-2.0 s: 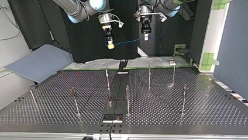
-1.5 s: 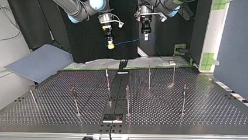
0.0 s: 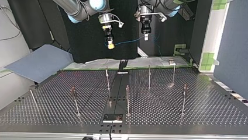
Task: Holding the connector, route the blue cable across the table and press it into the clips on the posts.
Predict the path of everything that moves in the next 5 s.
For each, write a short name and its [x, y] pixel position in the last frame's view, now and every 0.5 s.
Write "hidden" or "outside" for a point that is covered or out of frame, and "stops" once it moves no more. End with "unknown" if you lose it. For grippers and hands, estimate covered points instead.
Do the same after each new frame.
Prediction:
robot's left gripper: [146, 40] [146, 40] [146, 40] [146, 40] [146, 40] [146, 40] [146, 40] [146, 40] [146, 40] [148, 39] [151, 35]

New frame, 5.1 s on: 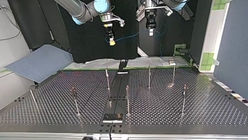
blue cable with connector: [146, 36] [148, 39] [152, 46] [156, 53] [162, 59] [168, 65] [173, 72] [176, 76] [178, 79] stops
robot's left gripper: [151, 35] [154, 37] [162, 45] [174, 54] [183, 61] [191, 71] [197, 83] [201, 87] [203, 90] [202, 90] [202, 96]
robot's right gripper: [112, 42] [117, 45] [124, 54] [127, 62] [132, 67] [139, 72] [144, 80] [149, 84] [151, 88] [152, 85] [150, 86]

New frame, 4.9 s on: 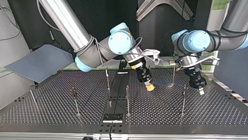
blue cable with connector: [178, 80] [178, 83] [179, 85] [178, 84] [177, 83] stops
robot's left gripper: [203, 94] [202, 101] [210, 105] [205, 103] [206, 97] [201, 86] [197, 77] [192, 77] [183, 80] [174, 86] [171, 92]
robot's right gripper: [150, 85] [148, 93] [145, 94] [143, 94] [141, 94] [140, 94] stops

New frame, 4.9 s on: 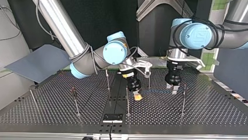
blue cable with connector: [176, 82] [176, 82] [176, 82] [176, 83] [176, 82] [176, 79] [174, 75] [173, 72] stops
robot's left gripper: [172, 91] [170, 97] [169, 101] [170, 101] [170, 101] [169, 92] [165, 81] [162, 68] [161, 69] [160, 68] [160, 70]
robot's right gripper: [139, 94] [139, 94] [138, 94] [139, 95] [140, 94] [143, 90] [141, 82] [138, 74] [136, 67] [135, 67] [134, 66]

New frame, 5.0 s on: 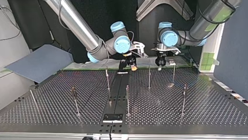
robot's left gripper: [160, 70] [163, 73] [163, 76] [166, 82] [166, 82] [164, 77] [162, 73] [157, 66] [148, 62] [142, 63] [139, 69]
robot's right gripper: [134, 66] [132, 67] [130, 70] [127, 74] [124, 77] [121, 78] [121, 79] [122, 78] [121, 79] stops

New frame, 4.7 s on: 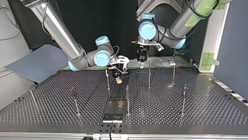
blue cable with connector: [169, 73] [169, 73] [169, 73] [168, 73] [168, 73] [167, 73] [166, 73] [164, 74] [162, 75] [160, 75] [158, 77]
robot's left gripper: [141, 66] [139, 73] [138, 76] [139, 78] [138, 79] [140, 78] [139, 79] [137, 80] [138, 83] [141, 91] [144, 96]
robot's right gripper: [120, 79] [120, 79] [119, 79] [118, 80] [118, 80] [117, 80] [114, 82] [111, 83] [104, 89] stops

